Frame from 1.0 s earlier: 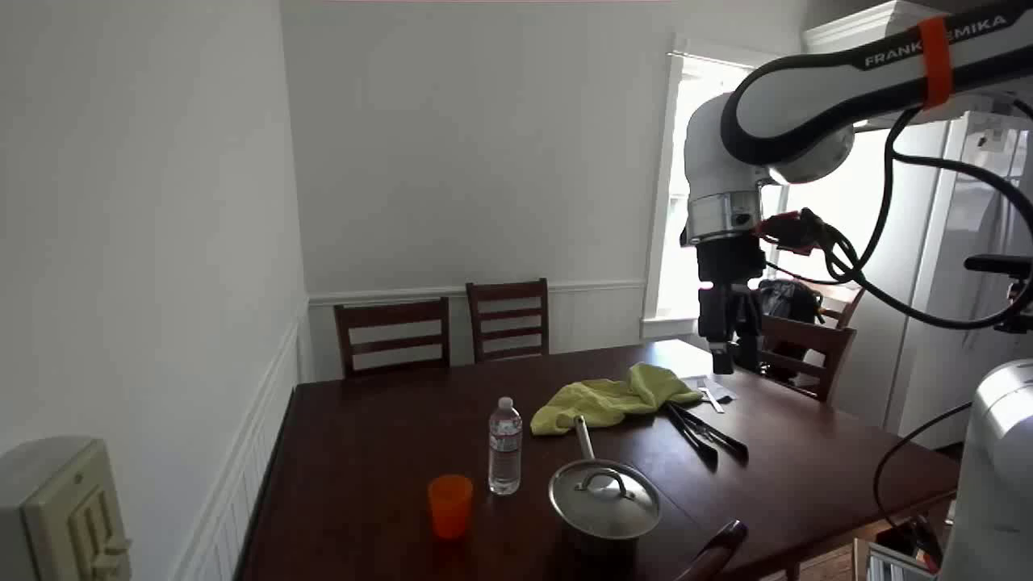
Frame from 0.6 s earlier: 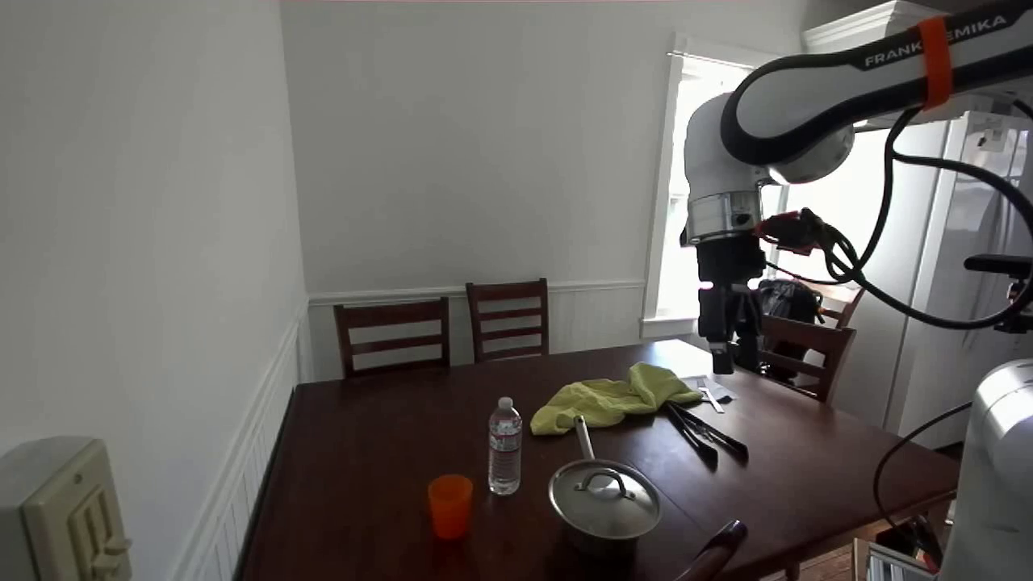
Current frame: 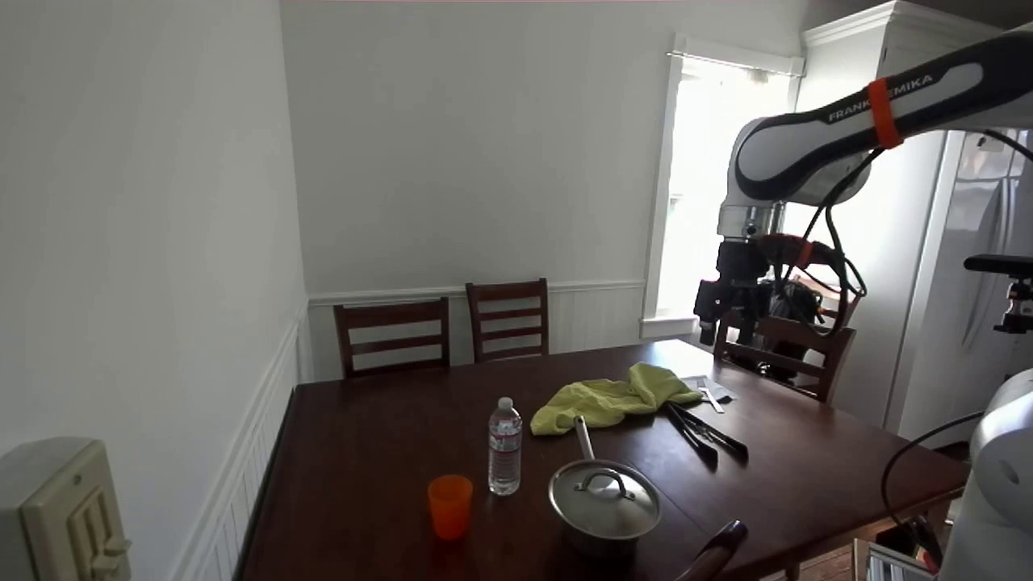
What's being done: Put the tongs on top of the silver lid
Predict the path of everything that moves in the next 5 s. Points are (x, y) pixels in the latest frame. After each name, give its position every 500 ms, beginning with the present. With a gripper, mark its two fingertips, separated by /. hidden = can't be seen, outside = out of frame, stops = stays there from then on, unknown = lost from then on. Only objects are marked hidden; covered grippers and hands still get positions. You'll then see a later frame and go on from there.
gripper: (744, 341)/(708, 344) (776, 363)/(735, 366) (777, 359)/(740, 363) (757, 353)/(725, 364) (747, 355)/(715, 365) (740, 372)/(716, 384) (742, 408)/(720, 416) (731, 408)/(706, 411) (730, 417)/(710, 416) (713, 426)/(699, 426) (706, 428)/(703, 427)

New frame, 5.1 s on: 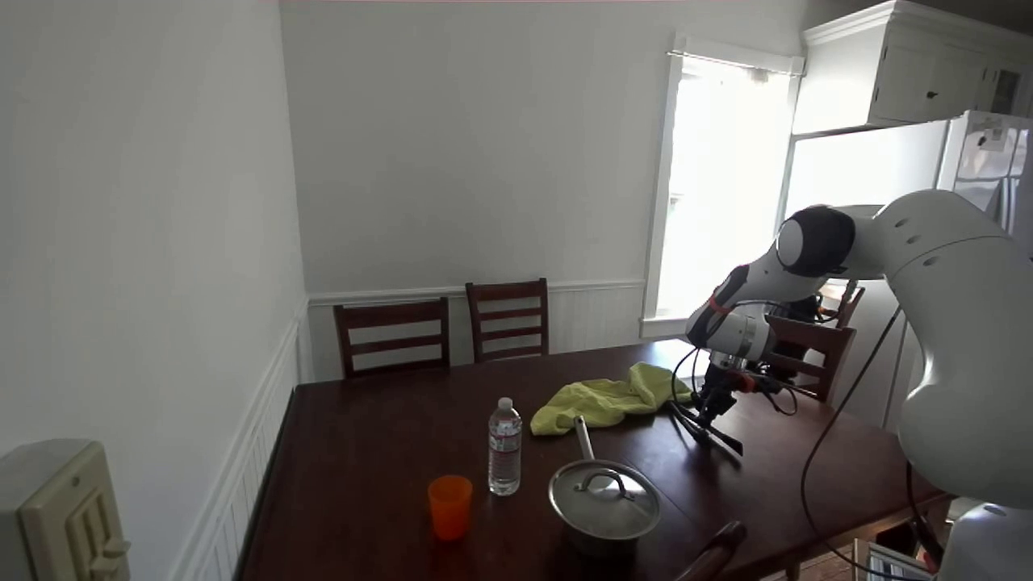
black tongs: (704, 429) (704, 423) (716, 424) (729, 425) (734, 425) (714, 419) (694, 414) (668, 420) (630, 450) (617, 462) (614, 466)
yellow-green towel: (615, 397) (615, 397) (616, 411) (617, 425) (618, 436) stops
gripper: (706, 427)/(704, 427) (705, 422)/(703, 422) (714, 412)/(714, 412) (732, 409)/(732, 408) (748, 440)/(749, 439) (752, 416)/(754, 416) (696, 401)/(698, 401) (656, 416)/(658, 417) (613, 444)/(615, 445) (605, 457)/(607, 458) (606, 458)/(607, 459)

